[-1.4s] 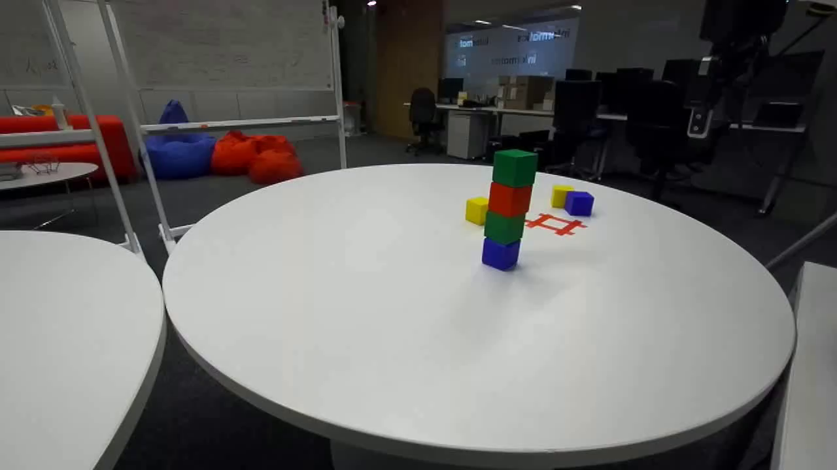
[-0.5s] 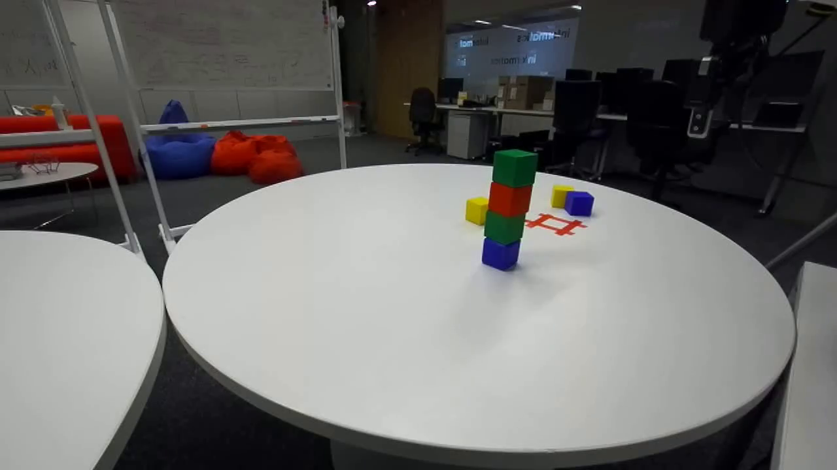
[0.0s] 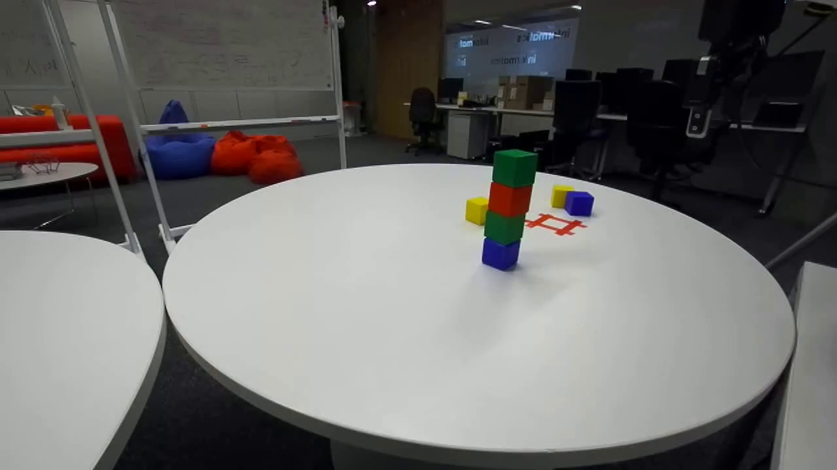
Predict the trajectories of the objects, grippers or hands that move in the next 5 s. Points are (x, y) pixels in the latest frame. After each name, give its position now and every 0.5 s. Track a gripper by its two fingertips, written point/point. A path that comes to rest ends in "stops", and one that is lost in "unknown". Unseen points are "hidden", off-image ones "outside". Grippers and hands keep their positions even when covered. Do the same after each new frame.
gripper: (727, 114)/(696, 134) (707, 102)/(679, 117) (684, 78)/(663, 88) (684, 79)/(663, 90) (666, 89)/(645, 99) (622, 80)/(598, 87) (601, 61)/(575, 65) (596, 85)/(569, 91) (592, 100)/(564, 107) (592, 101)/(564, 109) (593, 138)/(566, 148)

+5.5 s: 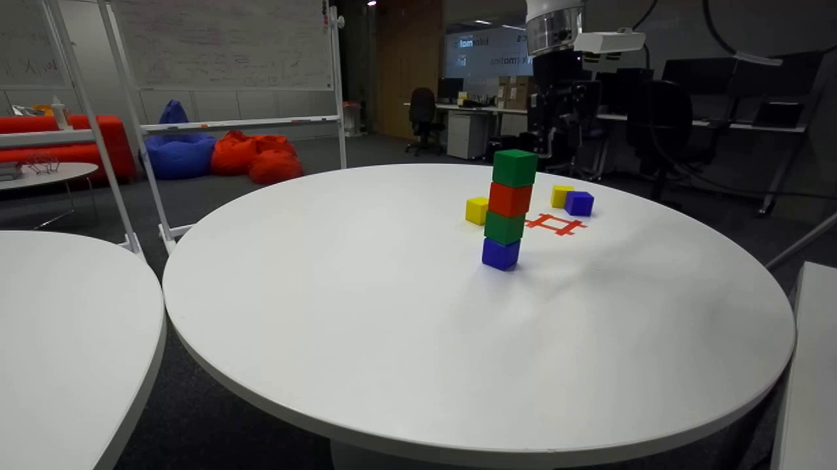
gripper: (573, 148)/(546, 158) (571, 146)/(544, 156) (564, 143)/(537, 153) (564, 143)/(537, 153) (562, 143)/(535, 154) (561, 144)/(535, 154) (561, 144)/(535, 154) (561, 144)/(535, 154) (556, 138)/(529, 147) (541, 131)/(515, 141) (534, 131)/(510, 142)

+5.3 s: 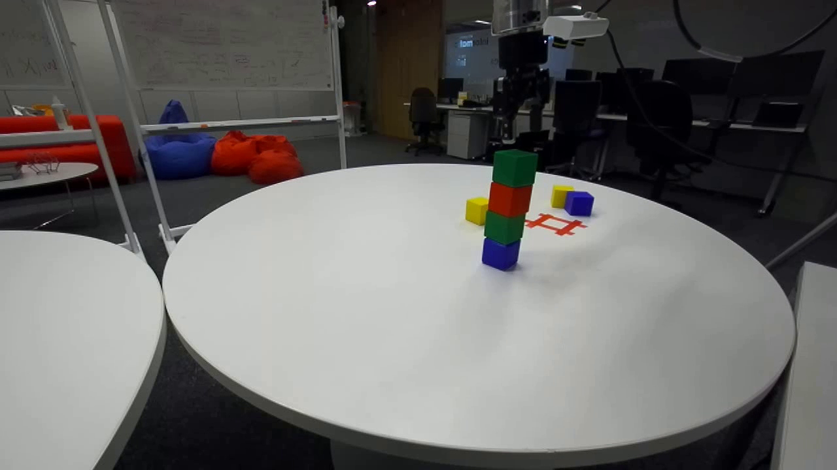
gripper: (534, 132)/(510, 144) (527, 139)/(504, 152) (523, 139)/(500, 153) (522, 139)/(500, 153) (522, 124)/(500, 138) (524, 119)/(502, 131) (522, 122)/(500, 135) (520, 129)/(498, 144) (520, 130)/(499, 145) (520, 133)/(499, 147) (522, 143)/(501, 159)

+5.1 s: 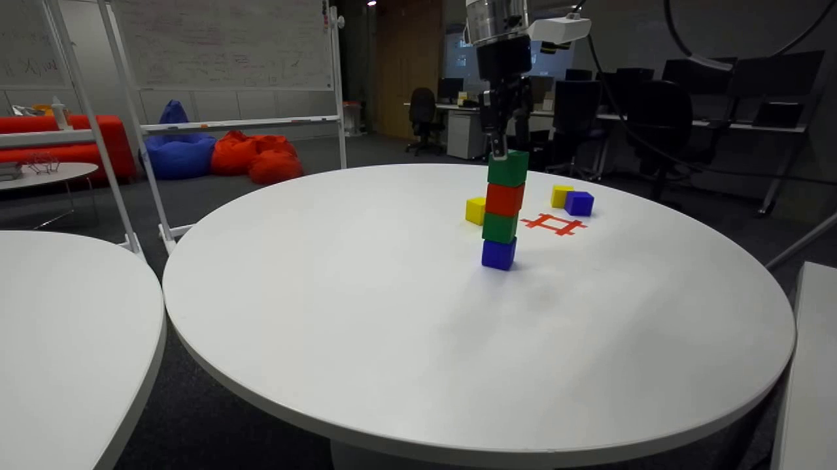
green cube: (507, 167) (507, 167) (507, 167) (516, 169) (545, 219) (570, 227) stops
gripper: (521, 144)/(501, 160) (521, 144)/(501, 160) (521, 146)/(501, 162) (531, 143)/(509, 158) (544, 137)/(522, 150) stops

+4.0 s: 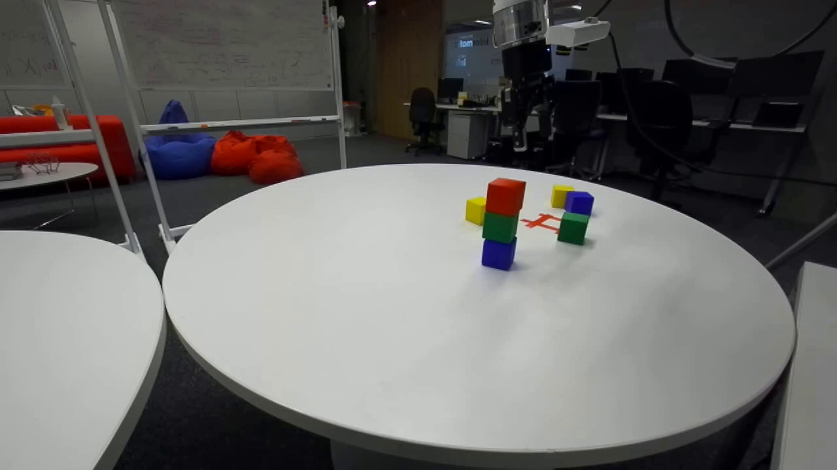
gripper: (544, 137)/(522, 151) (544, 138)/(521, 152) (544, 139)/(521, 153) (544, 140)/(521, 154) (539, 153)/(518, 169) (538, 162)/(517, 179) (535, 162)/(516, 180) (531, 163)/(512, 180) (527, 165)/(509, 184) (527, 167)/(509, 186) (528, 173)/(510, 192)

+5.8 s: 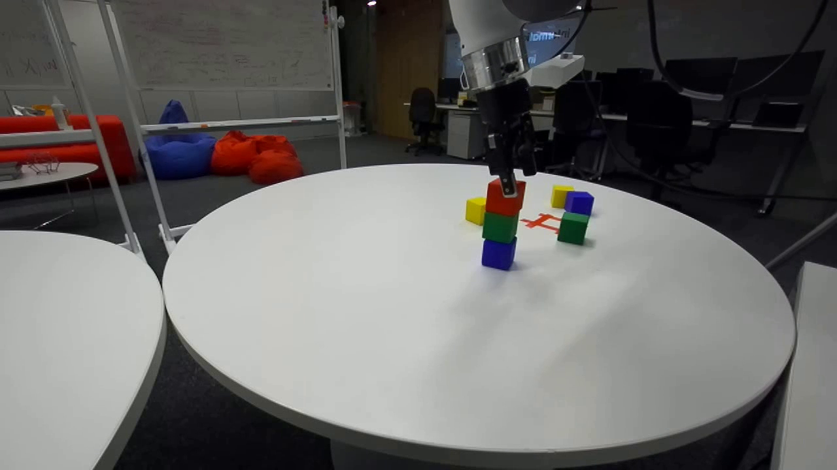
red cube: (505, 197) (505, 197) (505, 197) (505, 197) (505, 197) (505, 197) (505, 197) (510, 197) (537, 199) (557, 201) (554, 201)
green cube: (500, 226) (500, 226) (500, 226) (500, 226) (500, 226) (500, 226) (500, 226) (502, 223) (515, 231) (526, 242) (526, 242)

